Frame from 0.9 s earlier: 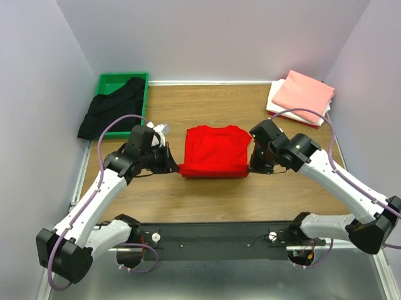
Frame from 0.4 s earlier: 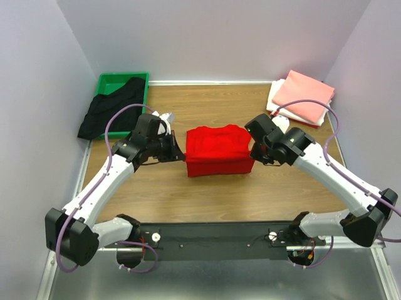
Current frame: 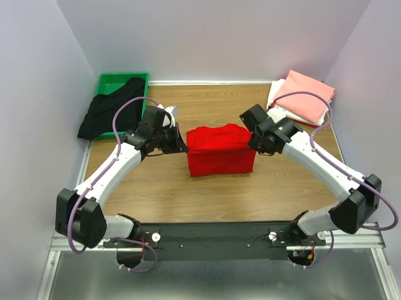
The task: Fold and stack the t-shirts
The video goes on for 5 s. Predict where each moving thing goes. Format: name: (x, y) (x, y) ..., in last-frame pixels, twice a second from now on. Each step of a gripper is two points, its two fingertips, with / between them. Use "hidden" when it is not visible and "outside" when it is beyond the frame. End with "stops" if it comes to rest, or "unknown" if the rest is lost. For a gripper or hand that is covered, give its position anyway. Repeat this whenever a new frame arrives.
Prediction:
robot's left gripper: (188, 150)/(188, 150) (187, 143)/(187, 143) (188, 139)/(188, 139) (186, 134)/(195, 131) (181, 132)/(193, 129) (185, 144)/(198, 141) (188, 142)/(200, 139) (193, 143)/(197, 142) (195, 145)/(195, 145) (196, 145)/(196, 145) (196, 145)/(199, 144)
robot's right gripper: (256, 146)/(256, 146) (253, 132)/(253, 132) (249, 128)/(249, 128) (244, 123)/(252, 125) (245, 118)/(264, 122) (244, 138)/(261, 142) (241, 143)/(257, 146) (245, 144)/(259, 148) (241, 143)/(251, 147) (235, 143)/(243, 146) (235, 145)/(235, 145)

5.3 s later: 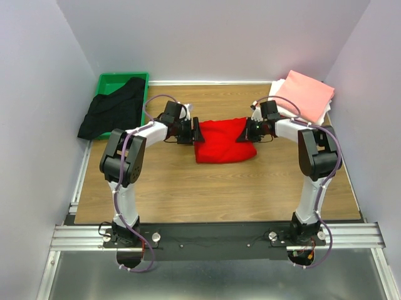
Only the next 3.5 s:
red t-shirt: (224, 141) (240, 122) (252, 106) (268, 90) (287, 81) (297, 80) (296, 92) (296, 92)
robot's left gripper: (193, 143)/(205, 141) (188, 144)/(201, 141) (185, 150)/(197, 148) (184, 152)/(196, 150) (184, 153)/(196, 150) (185, 153)/(197, 150) (183, 151)/(196, 149) (177, 133)/(191, 131)
robot's right gripper: (239, 141)/(239, 141) (256, 120)/(256, 120) (267, 97)/(267, 97) (279, 80)/(280, 80) (297, 73)/(297, 73) (314, 73)/(314, 73) (308, 86)/(328, 93) (308, 90)/(330, 99)

